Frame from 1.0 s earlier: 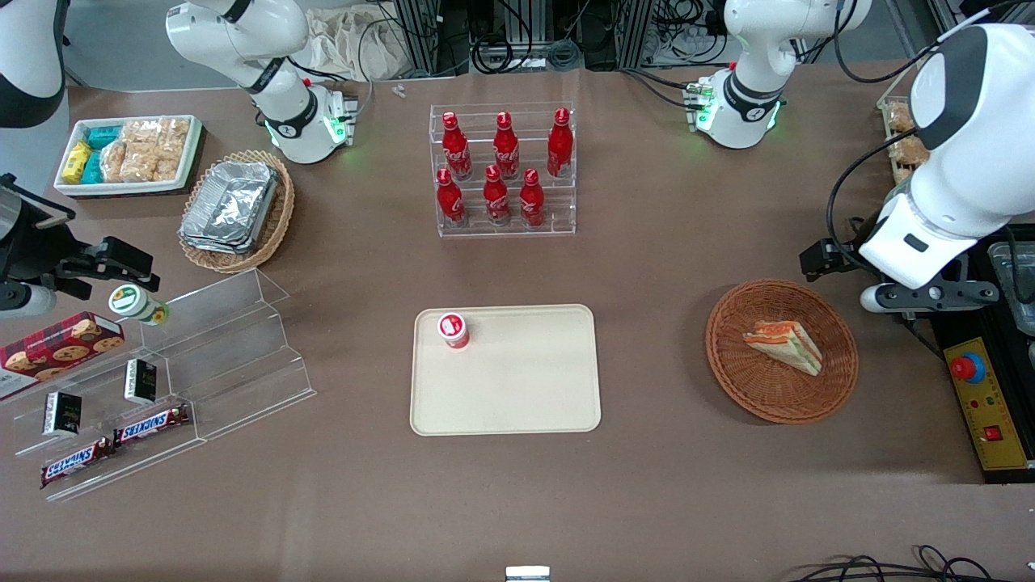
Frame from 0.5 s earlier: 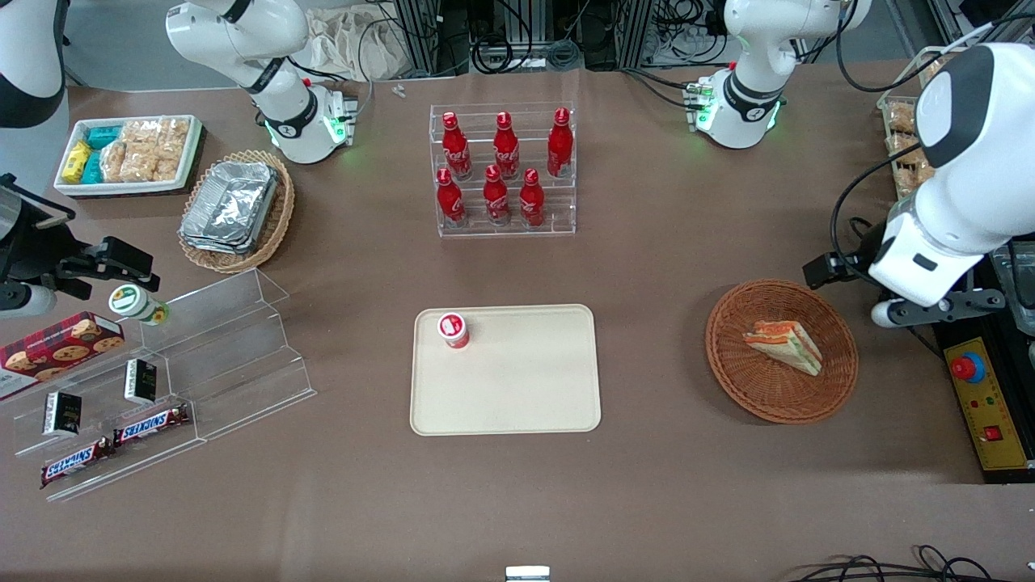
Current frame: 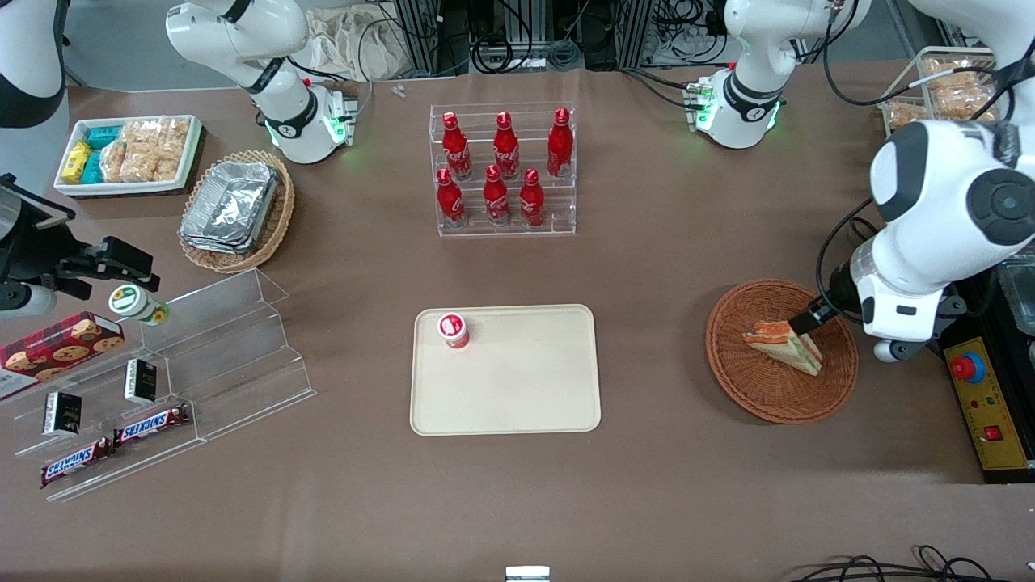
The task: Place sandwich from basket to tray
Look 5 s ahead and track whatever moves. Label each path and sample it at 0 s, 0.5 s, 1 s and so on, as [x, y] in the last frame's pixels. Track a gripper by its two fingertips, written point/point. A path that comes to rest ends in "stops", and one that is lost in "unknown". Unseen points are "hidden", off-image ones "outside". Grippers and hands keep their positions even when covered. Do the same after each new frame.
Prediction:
wrapped triangular sandwich: [786, 344] [786, 344] [786, 344] [786, 341] [786, 340] [796, 348] [772, 333] [671, 314] hidden [571, 344] hidden
gripper: [797, 328]/[836, 296] [797, 347]/[814, 307] [786, 354]/[798, 314] [796, 355]/[805, 316] [795, 349]/[798, 333] [815, 356]/[816, 349] [782, 335]/[788, 329] [644, 310]/[652, 309] [566, 328]/[574, 328] [570, 336]/[577, 336] [558, 343]/[595, 343]

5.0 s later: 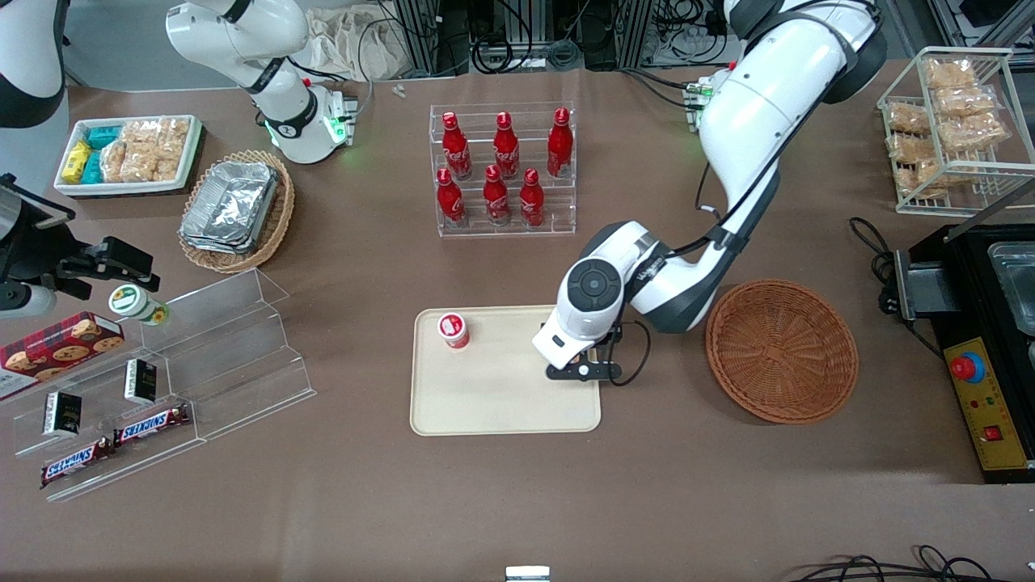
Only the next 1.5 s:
gripper: [558, 344]/[597, 343] [606, 356]/[658, 348] [715, 358]/[767, 336] [793, 334]/[850, 318]

